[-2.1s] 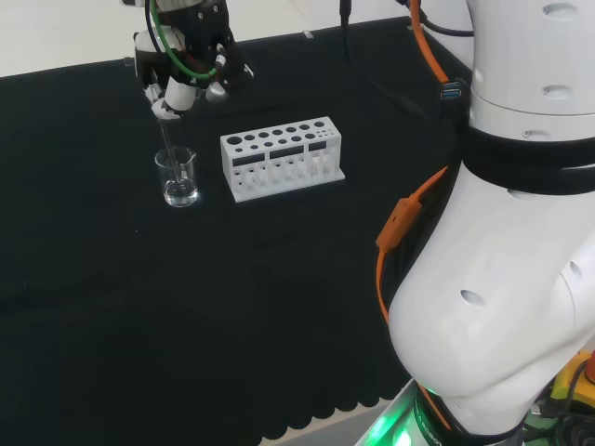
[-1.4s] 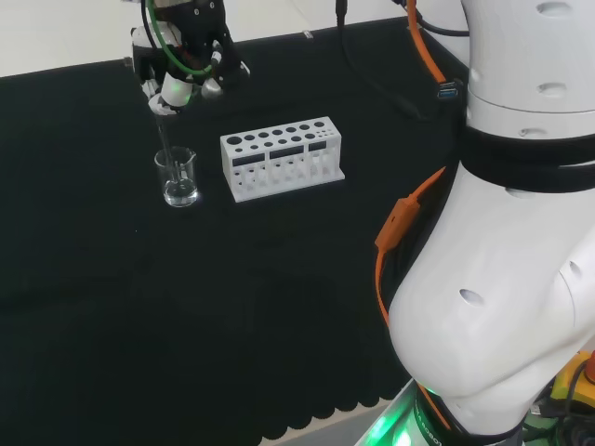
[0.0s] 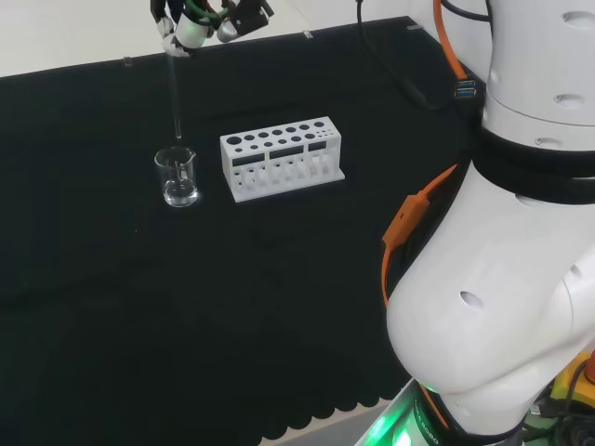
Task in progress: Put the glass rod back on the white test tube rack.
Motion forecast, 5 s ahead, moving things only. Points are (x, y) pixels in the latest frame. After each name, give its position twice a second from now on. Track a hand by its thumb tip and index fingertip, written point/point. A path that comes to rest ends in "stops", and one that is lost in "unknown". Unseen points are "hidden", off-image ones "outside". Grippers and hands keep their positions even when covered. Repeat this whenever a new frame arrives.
glass rod: (172, 79) (187, 62) (217, 51) (245, 41) (272, 38) (291, 41) (300, 39) (305, 40) (300, 47) (296, 54) (294, 58)
black and white robot hand: (170, 46)/(165, 30) (186, 29)/(181, 12) (217, 18)/(214, 3) (247, 9)/(244, 0) (274, 7)/(272, 0) (293, 9)/(292, 0) (303, 7)/(300, 0) (308, 8)/(306, 0) (303, 14)/(301, 2) (299, 20)/(297, 4) (297, 26)/(296, 8)

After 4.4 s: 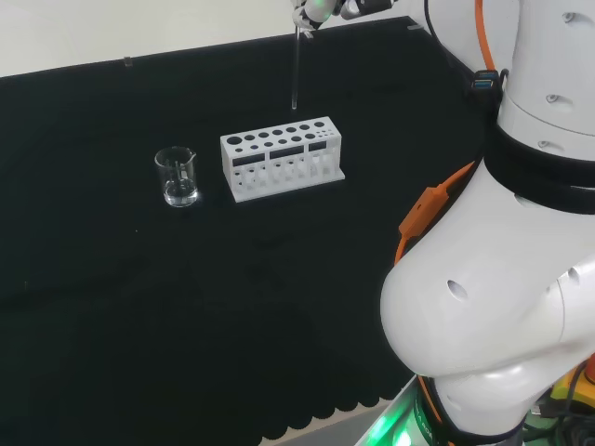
glass rod: (297, 53) (295, 57) (293, 61) (294, 64) (296, 68) (296, 72) (290, 68) (291, 65) (294, 71) (295, 73) (293, 79)
black and white robot hand: (299, 19)/(297, 3) (297, 25)/(296, 7) (295, 30)/(294, 12) (296, 34)/(295, 17) (299, 38)/(298, 21) (298, 44)/(297, 27) (294, 40)/(292, 23) (295, 38)/(293, 21) (297, 43)/(296, 26) (297, 46)/(297, 29) (296, 52)/(295, 35)

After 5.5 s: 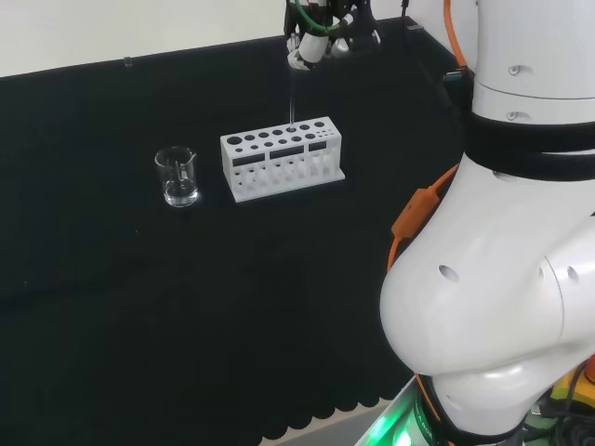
glass rod: (293, 88) (292, 99) (292, 106) (293, 112) (290, 111) (289, 111) (291, 111) (295, 111) stops
black and white robot hand: (295, 61)/(293, 46) (294, 72)/(292, 57) (294, 79)/(292, 64) (296, 84)/(294, 69) (293, 83)/(292, 69) (291, 84)/(289, 70) (294, 87)/(289, 69) (298, 89)/(288, 65) (302, 88)/(288, 59) (308, 75)/(294, 45) (315, 61)/(301, 29)

